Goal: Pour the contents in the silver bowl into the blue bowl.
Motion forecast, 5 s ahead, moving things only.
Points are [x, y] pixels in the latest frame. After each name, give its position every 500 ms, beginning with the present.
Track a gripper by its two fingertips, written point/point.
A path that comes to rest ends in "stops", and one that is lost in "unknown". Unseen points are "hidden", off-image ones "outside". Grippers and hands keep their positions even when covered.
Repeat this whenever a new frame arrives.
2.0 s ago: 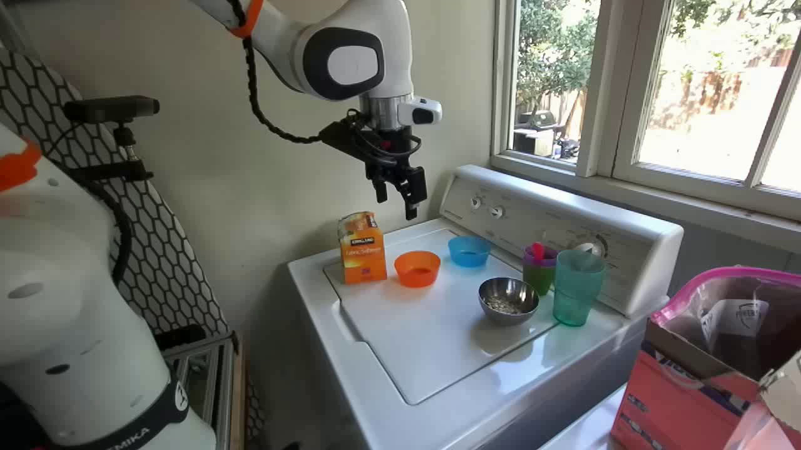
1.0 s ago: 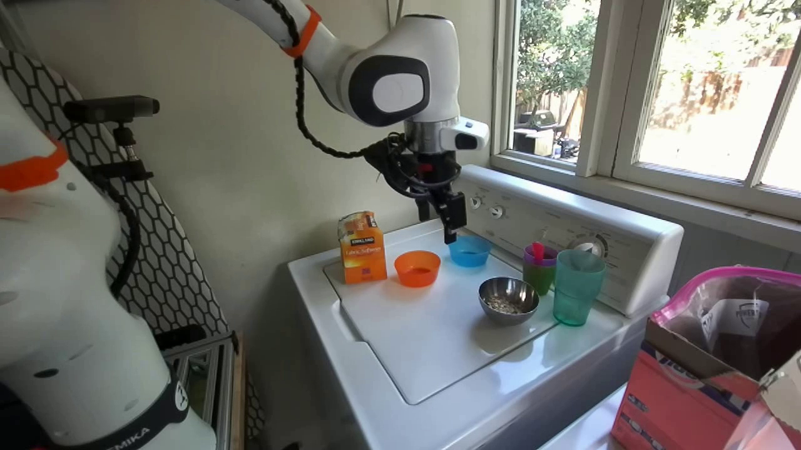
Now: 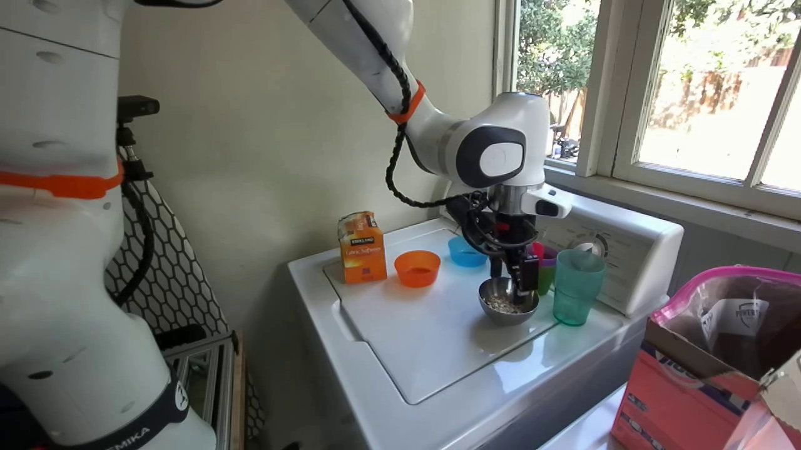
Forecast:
silver bowl: [508, 301] [508, 301] [508, 301] [508, 301] [508, 301] [508, 301] [508, 301] [506, 297] [501, 293] [479, 286] [463, 277]
pale cereal flakes: [504, 306] [504, 306] [504, 306] [504, 306] [504, 306] [504, 306] [504, 306] [503, 302] [498, 298] [477, 291] [462, 282]
gripper: [518, 303]/[496, 278] [519, 323]/[502, 295] [522, 311]/[505, 284] [522, 305]/[504, 278] [519, 322]/[504, 294] [513, 335]/[502, 310] [510, 328]/[507, 320] [514, 317]/[514, 316] [512, 310]/[512, 309] [492, 299]/[491, 298] [475, 301]/[475, 299]

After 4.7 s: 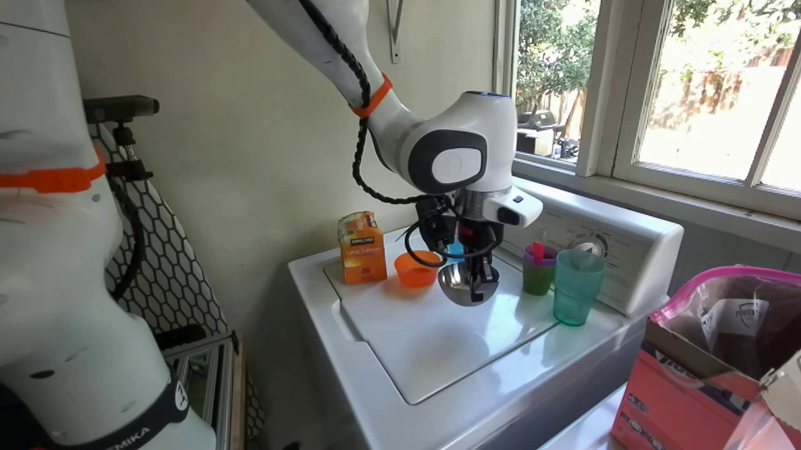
silver bowl: [468, 283] [459, 271] [449, 260] [459, 234] [468, 220] [474, 219] [476, 215] [479, 217] stops
pale cereal flakes: [467, 288] [457, 276] [448, 265] hidden hidden hidden hidden hidden hidden hidden hidden
gripper: [477, 300]/[476, 299] [476, 301]/[475, 299] [460, 279]/[459, 278] [459, 238]/[459, 238] [481, 223]/[480, 223] [485, 217]/[484, 217] [486, 210]/[485, 210] [485, 207]/[484, 208] [482, 216]/[482, 217] stops

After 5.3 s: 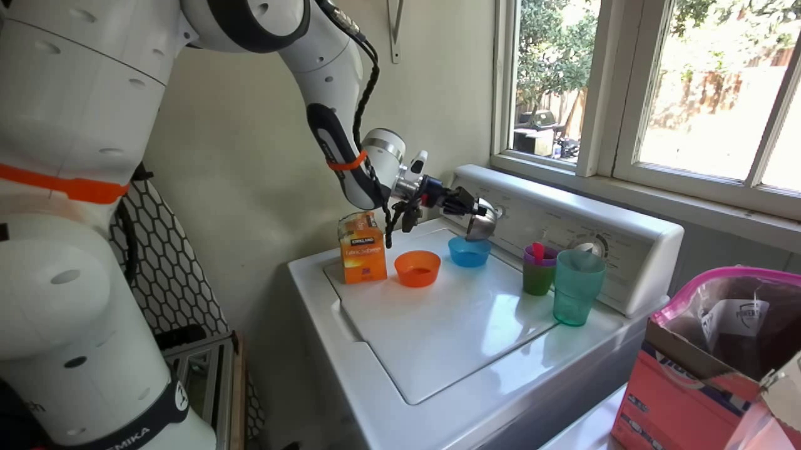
silver bowl: [481, 220] [477, 218] [478, 217] [483, 218] [483, 215] [483, 211] [483, 205] [483, 198] [484, 193] stops
gripper: [485, 211]/[484, 212] [480, 203]/[480, 203] [478, 205]/[478, 206] [482, 206]/[482, 207] [479, 200]/[479, 201] [479, 193]/[479, 194] [479, 190]/[479, 191] [476, 181]/[477, 181] [477, 175]/[477, 176] stops

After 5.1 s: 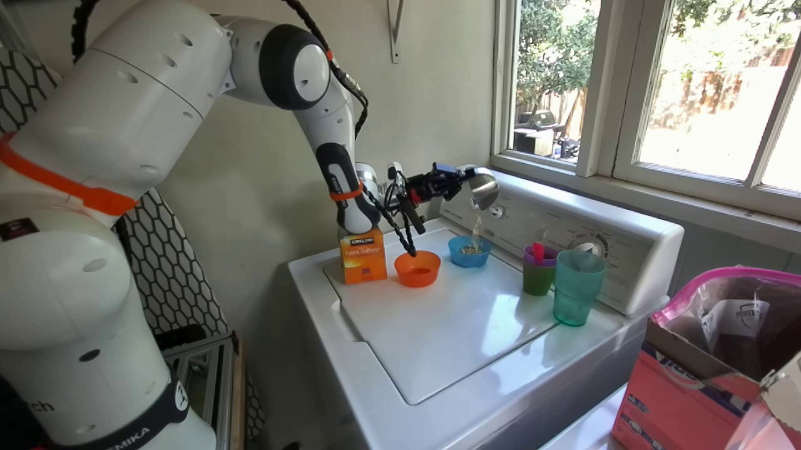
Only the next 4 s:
silver bowl: [483, 189] [484, 190] [499, 206] [508, 205] [492, 203] [465, 225] [449, 267] [456, 267] [456, 267]
gripper: [474, 171]/[474, 171] [475, 171]/[475, 172] [495, 192]/[495, 193] [512, 194]/[511, 194] [507, 193]/[506, 193] [486, 220]/[485, 220] [463, 275]/[462, 274] [476, 267]/[475, 266] [469, 277]/[468, 277]

